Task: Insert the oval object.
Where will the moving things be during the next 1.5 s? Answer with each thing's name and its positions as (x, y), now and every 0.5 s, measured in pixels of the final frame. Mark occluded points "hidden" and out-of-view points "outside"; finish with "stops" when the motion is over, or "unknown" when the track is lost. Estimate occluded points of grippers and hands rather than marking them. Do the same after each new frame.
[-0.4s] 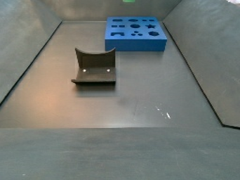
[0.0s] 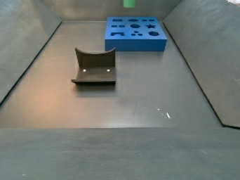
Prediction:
green oval peg: (129, 3) (134, 7) (134, 8) (134, 10)

